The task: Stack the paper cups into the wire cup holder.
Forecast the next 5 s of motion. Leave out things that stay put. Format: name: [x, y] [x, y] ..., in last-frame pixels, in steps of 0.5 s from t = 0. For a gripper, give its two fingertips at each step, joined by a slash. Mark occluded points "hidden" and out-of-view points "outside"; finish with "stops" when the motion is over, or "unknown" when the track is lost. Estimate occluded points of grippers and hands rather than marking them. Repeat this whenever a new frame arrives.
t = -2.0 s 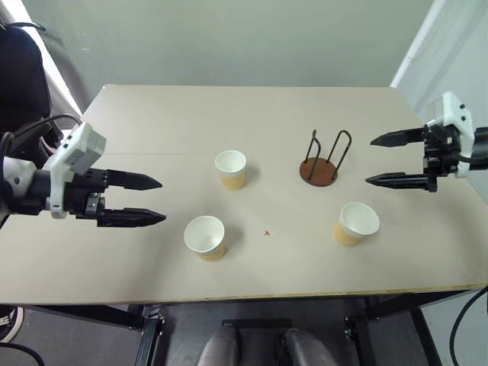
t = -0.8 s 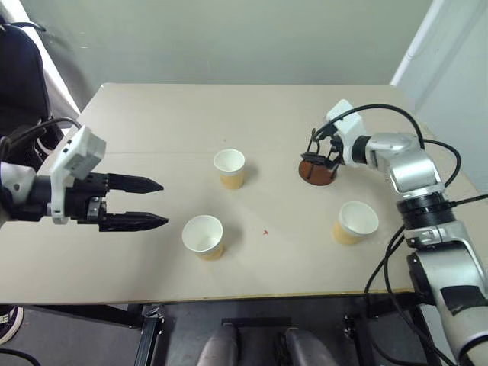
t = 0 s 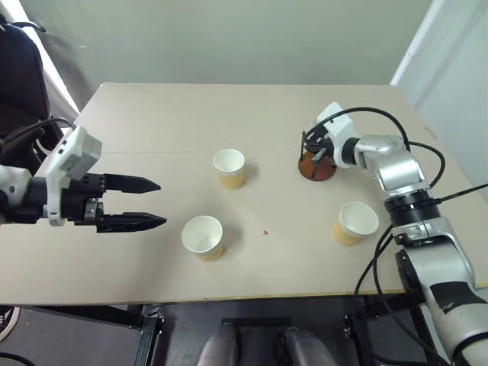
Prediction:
wire cup holder with wooden base: [319, 156] [271, 185] [261, 219] [264, 222] stops
yellow and white paper cup: [355, 223] [353, 223] [353, 223] [353, 223] [354, 223] [352, 224] [350, 225] [347, 225] [300, 149] [276, 186] [268, 209]
left gripper: [161, 188]/[167, 220] [163, 188]/[169, 220] [164, 189]/[169, 221] [160, 188]/[166, 221] [171, 180]/[171, 217] [199, 199]/[191, 240] [197, 200]/[193, 241] [195, 202]/[196, 243] [189, 199]/[194, 239] [180, 196]/[187, 239] [176, 197]/[184, 240]
right gripper: [305, 144]/[304, 148] [271, 182]/[271, 189] [263, 216]/[267, 231] [262, 211]/[275, 241] [301, 172]/[314, 215] [354, 207]/[364, 249] [348, 217]/[354, 249] [350, 226]/[349, 238] [320, 149]/[312, 162] [288, 188]/[285, 199] [278, 204]/[283, 217]

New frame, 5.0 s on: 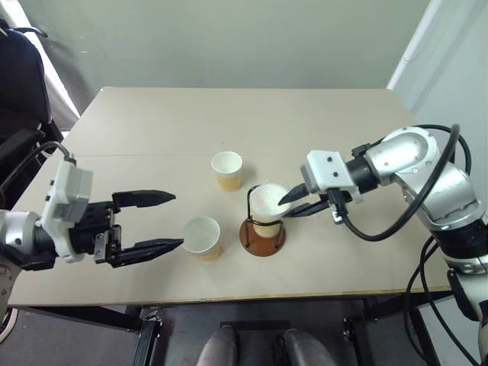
wire cup holder with wooden base: [264, 224] [268, 226] [259, 224] [263, 226] [265, 226] [267, 226] [269, 226] [270, 226] [271, 226] [269, 226] [278, 225]
yellow and white paper cup: [268, 209] [267, 219] [257, 218] [261, 220] [264, 220] [266, 220] [268, 220] [269, 221] [270, 221] [268, 221] [278, 221]
yellow and white paper cup: [202, 239] [207, 238] [197, 240] [203, 241] [218, 225] [243, 199] [271, 179] [271, 193] [272, 207] [269, 216] [280, 216]
yellow and white paper cup: [228, 171] [235, 171] [223, 172] [228, 172] [230, 171] [233, 171] [236, 171] [237, 171] [238, 171] [235, 172] [245, 171]
left gripper: [176, 197]/[184, 240] [183, 211]/[187, 255] [204, 233]/[194, 281] [209, 245]/[201, 281] [221, 236]/[218, 254] [243, 208]/[242, 220] [270, 188]/[270, 194] [276, 185]/[267, 205] [282, 182]/[265, 216] [249, 148]/[239, 186] [242, 160]/[238, 193]
right gripper: [278, 204]/[283, 217] [321, 144]/[324, 186] [358, 193]/[350, 228] [361, 185]/[351, 220] [361, 186]/[352, 222] [360, 191]/[355, 228] [358, 196]/[356, 234] [360, 195]/[356, 233] [361, 194]/[355, 231] [362, 192]/[354, 229] [358, 194]/[351, 230]

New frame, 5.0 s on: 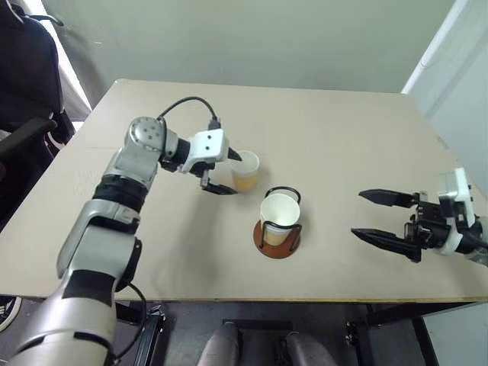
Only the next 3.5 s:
yellow and white paper cup: [245, 171] [242, 171] [264, 177] [285, 183] [282, 185] [280, 199] [279, 210] [274, 210]
left gripper: [242, 160]/[238, 193] [242, 172]/[241, 180] [260, 177]/[260, 188] [278, 182]/[280, 196] [276, 188]/[277, 200] [280, 191]/[267, 212] [260, 171]/[239, 210] [214, 149]/[210, 191]

